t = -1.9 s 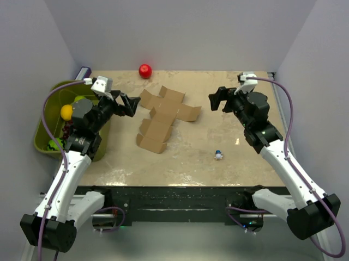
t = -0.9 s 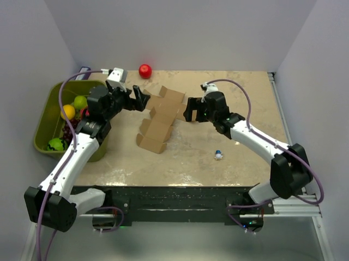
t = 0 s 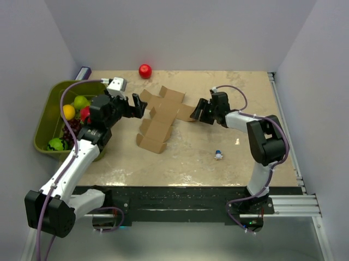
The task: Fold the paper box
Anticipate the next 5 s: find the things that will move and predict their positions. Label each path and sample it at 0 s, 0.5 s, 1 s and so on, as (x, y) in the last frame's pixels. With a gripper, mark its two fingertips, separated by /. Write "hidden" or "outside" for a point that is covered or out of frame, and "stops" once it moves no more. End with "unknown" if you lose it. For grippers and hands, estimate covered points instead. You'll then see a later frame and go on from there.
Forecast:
robot's left gripper: (129, 99)/(146, 103) (129, 99)/(146, 103) (132, 100)/(149, 105) (138, 97)/(153, 104) (127, 83)/(142, 88) (118, 88)/(132, 93) (123, 91)/(135, 97) (131, 95)/(138, 99) (138, 98)/(138, 98) (141, 104)/(141, 104) (144, 105)/(144, 105)
robot's right gripper: (191, 116)/(200, 119) (192, 116)/(194, 116) (194, 113)/(194, 113) (194, 104)/(194, 104) (191, 108)/(191, 108) (191, 108)/(191, 108) (190, 109)/(190, 109) (190, 110)/(190, 110) (191, 109)/(191, 108) (183, 120)/(198, 112) (179, 126)/(189, 119)

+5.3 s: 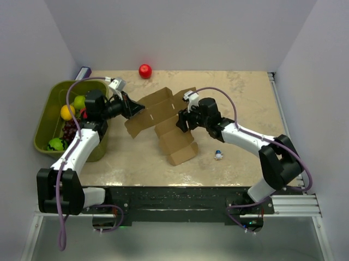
brown cardboard box blank: (166, 123) (165, 123) (164, 124) (163, 125) (166, 128) (166, 129) (167, 131) (167, 138) (167, 141) stops
robot's left gripper: (144, 106)/(144, 106) (143, 105)/(143, 105) (142, 106)/(142, 106) (143, 106)/(143, 106) (147, 108)/(147, 108) (148, 109)/(148, 109) (135, 99)/(147, 109) (135, 125)/(147, 128) (142, 137)/(152, 139) (150, 140)/(153, 140) (147, 141)/(150, 141)
robot's right gripper: (177, 124)/(185, 118) (178, 121)/(178, 120) (178, 127)/(178, 126) (176, 127)/(185, 116) (173, 106)/(186, 95) (171, 103)/(176, 99) (178, 105)/(178, 105) (178, 113)/(178, 113) (176, 114)/(176, 114) stops

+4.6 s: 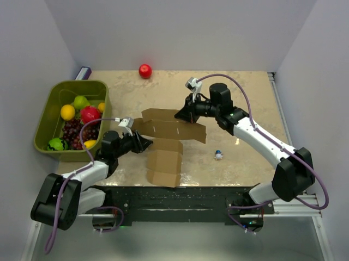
brown cardboard box blank: (167, 142) (167, 141) (170, 141) (171, 142) (172, 144) (172, 145) (169, 143) (169, 143) (173, 147) (175, 148) (178, 148)
robot's left gripper: (149, 141)/(152, 141) (147, 140)/(150, 141) (153, 142)/(155, 142) (141, 131)/(152, 132) (141, 114)/(154, 117) (148, 117)/(156, 121) (152, 120)/(152, 120) (149, 122)/(149, 122) (154, 125)/(154, 125) (158, 125)/(158, 125) (157, 125)/(160, 127)
robot's right gripper: (175, 115)/(176, 115) (175, 116)/(175, 116) (175, 117)/(175, 117) (178, 116)/(178, 116) (179, 118)/(179, 118) (179, 119)/(179, 119) (177, 120)/(183, 113) (173, 111)/(185, 110) (164, 118)/(172, 126) (169, 114)/(174, 125) (171, 120)/(172, 124)

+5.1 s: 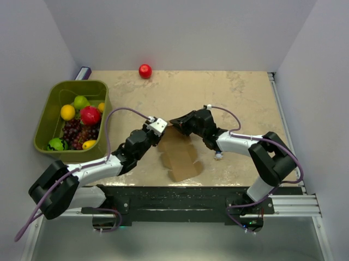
brown cardboard box blank: (178, 148) (180, 141) (181, 139) (181, 139) (181, 139) (182, 139) stops
robot's left gripper: (155, 124)/(162, 129) (161, 133)/(170, 139) (177, 148)/(181, 151) (177, 155)/(180, 157) (175, 154)/(180, 158) (164, 141)/(172, 146) (149, 129)/(156, 131) (157, 128)/(163, 131) (160, 127)/(167, 130) (156, 139)/(163, 142) (156, 145)/(160, 146)

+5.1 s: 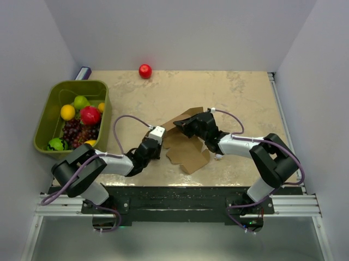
brown cardboard box blank: (184, 139) (184, 139) (186, 138) (185, 139) (184, 139) (185, 139) (185, 139) (186, 139) (188, 139) (192, 147) (192, 143)
robot's left gripper: (157, 145)/(161, 146) (166, 140)/(168, 141) (166, 139)/(171, 141) (156, 133)/(169, 140) (135, 126)/(150, 127) (131, 130)/(146, 130) (136, 133)/(150, 134) (146, 140)/(158, 143) (154, 140)/(165, 143) (158, 141)/(168, 145) (159, 143)/(169, 147)

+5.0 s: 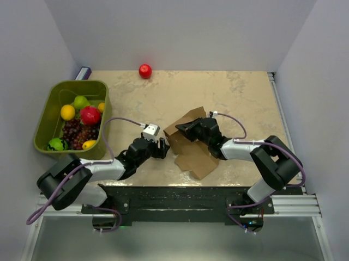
brown cardboard box blank: (192, 143) (180, 131) (179, 132) (179, 132) (179, 133) (181, 134) (182, 134) (182, 134) (183, 135) (184, 135) (182, 139)
robot's left gripper: (159, 141)/(169, 146) (153, 139)/(164, 143) (151, 140)/(162, 144) (151, 142)/(163, 146) (152, 142)/(165, 146) (153, 145)/(166, 150) (157, 146)/(167, 149) (160, 140)/(169, 143) (162, 137)/(171, 139) (164, 135)/(173, 136) (164, 134)/(170, 134)
robot's right gripper: (176, 126)/(176, 126) (167, 118)/(167, 118) (163, 120)/(163, 120) (165, 123)/(165, 123) (165, 123)/(165, 124) (168, 124)/(168, 124) (169, 124)/(169, 124) (169, 124)/(169, 124) (170, 124)/(170, 124) stops

